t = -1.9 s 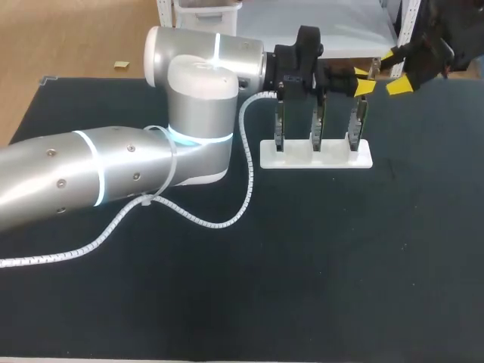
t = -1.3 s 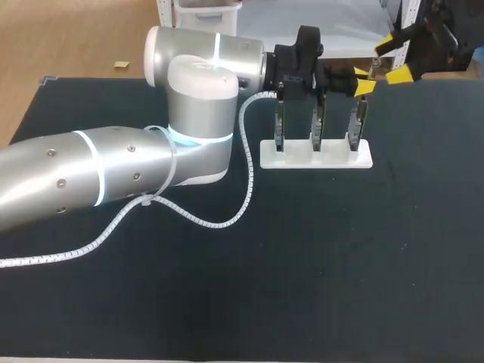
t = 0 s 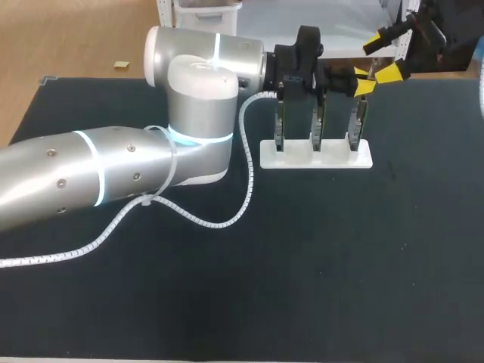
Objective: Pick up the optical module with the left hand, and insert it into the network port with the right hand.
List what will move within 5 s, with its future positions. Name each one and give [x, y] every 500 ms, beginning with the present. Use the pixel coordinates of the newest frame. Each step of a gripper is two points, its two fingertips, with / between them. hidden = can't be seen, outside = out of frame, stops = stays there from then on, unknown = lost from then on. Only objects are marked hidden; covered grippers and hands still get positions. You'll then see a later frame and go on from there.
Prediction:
robot's left gripper: [371, 81]/[372, 85] [371, 81]/[372, 85] [371, 81]/[372, 85] [370, 81]/[371, 85] [369, 75]/[374, 91] [365, 71]/[372, 99] [355, 78]/[360, 108] [353, 88]/[357, 116] [352, 91]/[356, 118] stops
robot's right gripper: [376, 77]/[364, 52] [376, 78]/[364, 52] [375, 72]/[367, 55] [372, 66]/[370, 62] stops

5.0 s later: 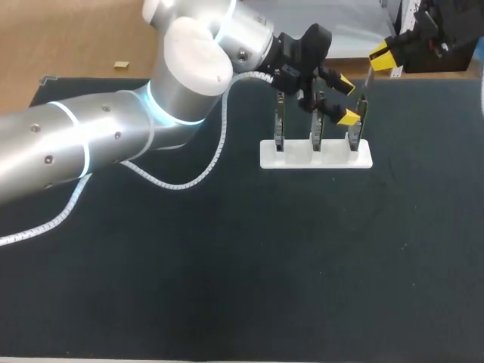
small silver optical module: [371, 74] [369, 74] [368, 78] [366, 81] [364, 86] [364, 88] [363, 91] [363, 94] [362, 97] [362, 100] [361, 101]
robot's right gripper: [372, 65]/[370, 61] [370, 65]/[369, 61] [369, 69]/[367, 65] [368, 72]/[367, 68] [365, 77]/[364, 73] [365, 79]/[363, 75] [364, 82]/[363, 78] [363, 84]/[362, 80] [363, 88]/[359, 80] [371, 91]/[360, 68] [367, 84]/[362, 73]

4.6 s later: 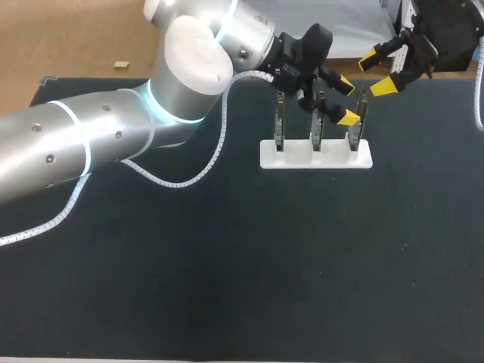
robot's right gripper: [372, 91]/[361, 67] [365, 83]/[362, 75] [361, 81]/[361, 81] [358, 83]/[358, 83] [360, 83]/[360, 83] [361, 85]/[361, 85] [360, 85]/[360, 85] [362, 79]/[361, 79] [362, 84]/[362, 83] [361, 86]/[361, 86] [361, 88]/[361, 88]

